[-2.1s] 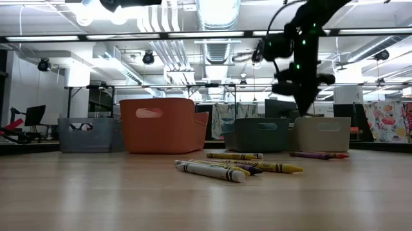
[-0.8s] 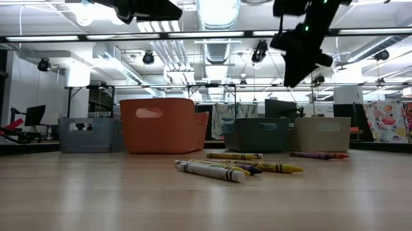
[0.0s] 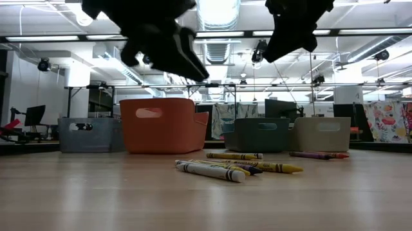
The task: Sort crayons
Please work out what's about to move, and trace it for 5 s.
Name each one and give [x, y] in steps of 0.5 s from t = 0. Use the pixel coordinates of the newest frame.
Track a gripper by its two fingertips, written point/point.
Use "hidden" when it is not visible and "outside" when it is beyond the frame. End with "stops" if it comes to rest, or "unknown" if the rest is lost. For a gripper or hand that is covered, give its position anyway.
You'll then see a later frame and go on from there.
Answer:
yellow crayon: [232, 156] [232, 156] [232, 156] [232, 156] [232, 156] [232, 156] [231, 156] [231, 153] [232, 140] [233, 126] [214, 68]
robot's left gripper: [206, 76]/[202, 79] [221, 112]/[217, 117] [229, 124]/[226, 129] [228, 131]/[226, 136] [232, 141]/[230, 146] [230, 148]/[228, 153] [230, 151]/[228, 155] [228, 154]/[226, 158] [225, 157]/[224, 158] [229, 144]/[229, 144] [212, 67]/[212, 67]
robot's right gripper: [266, 59]/[268, 61] [261, 61]/[263, 63] [250, 59]/[253, 62] [253, 66]/[256, 68] [253, 66]/[256, 68] [253, 66]/[256, 69] [253, 66]/[256, 69] [253, 65]/[256, 69] [253, 66]/[256, 68] [248, 62]/[251, 64] [241, 31]/[241, 34]

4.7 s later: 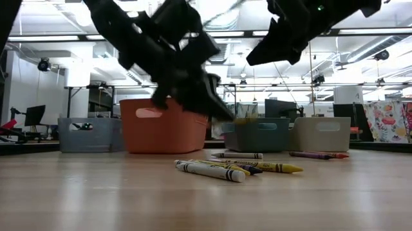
yellow crayon: [234, 121] [201, 33] [188, 12] [187, 12] [191, 16] [204, 29] [259, 77] hidden hidden hidden hidden
robot's left gripper: [231, 117]/[231, 117] [201, 25]/[201, 25] [185, 2]/[185, 2] [189, 6]/[189, 6] [189, 7]/[189, 7] [184, 8]/[183, 3] [160, 5]/[160, 0] [152, 8]/[152, 3] [155, 13]/[154, 9] [159, 25]/[158, 21] [163, 30]/[163, 27]
robot's right gripper: [248, 61]/[249, 64] [244, 22]/[243, 25] outside/[213, 2] outside/[196, 4] outside [195, 11]/[196, 11] [249, 76]/[250, 76] [297, 119]/[298, 119] [295, 123]/[300, 123] [287, 106]/[294, 108] [264, 73]/[270, 79]

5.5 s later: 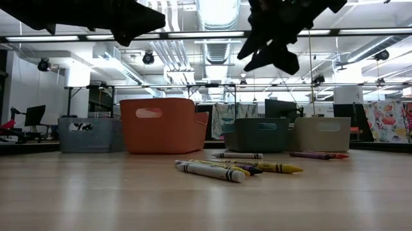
white crayon: [238, 155] [238, 155] [238, 155] [238, 155] [238, 155] [238, 155] [236, 150] [223, 118] [188, 74] hidden hidden
robot's left gripper: [164, 23]/[164, 18] [164, 19]/[163, 14] [164, 15]/[163, 11] [164, 15]/[163, 10] [164, 15]/[163, 10] [164, 15]/[163, 10] [162, 11]/[162, 7] outside outside outside outside
robot's right gripper: [240, 60]/[245, 69] [241, 90]/[247, 99] [224, 99]/[230, 105] [242, 127]/[244, 127] [237, 141]/[240, 140] [247, 157]/[250, 155] [251, 159]/[251, 159] [229, 117]/[229, 117] [195, 73]/[195, 73] [183, 96]/[183, 96] [190, 117]/[190, 117]

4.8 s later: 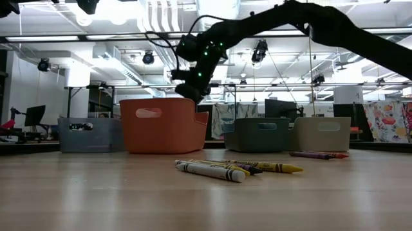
robot's left gripper: outside outside outside outside [137, 0]/outside [140, 3]/outside outside outside stops
robot's right gripper: [187, 111]/[187, 111] [189, 120]/[189, 120] [185, 116]/[186, 116] [186, 79]/[187, 80] [208, 52]/[209, 53] [215, 35]/[215, 38] [237, 65]/[237, 66] [295, 101]/[296, 102] [337, 142]/[338, 141] [324, 142]/[325, 142] [325, 144]/[326, 144]

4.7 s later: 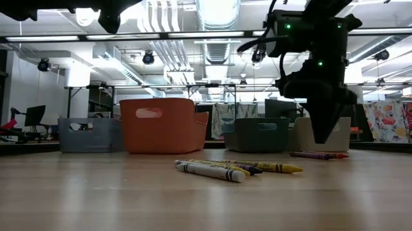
red crayon: [326, 155] [326, 155] [328, 155] [303, 130] [239, 63] [195, 17] [189, 17] [188, 16] [170, 32] [127, 76] [106, 112]
robot's left gripper: outside outside outside [152, 1]/outside [167, 5]/outside [179, 14]/[178, 1] [190, 10]/outside [194, 4]/[194, 3] [186, 17]/[186, 17] [133, 75]/[134, 75] [112, 110]/[113, 110]
robot's right gripper: [321, 142]/[322, 142] [327, 151]/[329, 151] [331, 161]/[332, 160] [320, 140]/[320, 140] [231, 58]/[231, 58] [194, 24]/[194, 24] [188, 22]/[188, 22] [188, 23]/[189, 23] [194, 14]/[195, 21] stops

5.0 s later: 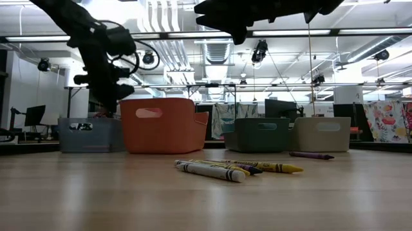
purple crayon: [312, 155] [312, 155] [312, 155] [312, 155] [311, 155] [310, 155] [308, 156] [277, 105] [252, 74] [256, 101] hidden
robot's left gripper: [112, 110]/[113, 110] [109, 113]/[111, 114] [122, 93]/[125, 94] [138, 54]/[140, 53] [139, 31]/[140, 29] [140, 28]/[141, 26] stops
robot's right gripper: [195, 12]/[197, 21] [196, 16]/[198, 25] [201, 34]/[204, 45] [254, 95]/[260, 101] [306, 124]/[315, 125] [308, 154]/[315, 152] [311, 159]/[311, 159] [286, 111]/[286, 111] [254, 75]/[254, 75] [256, 100]/[256, 100] [260, 131]/[261, 131]

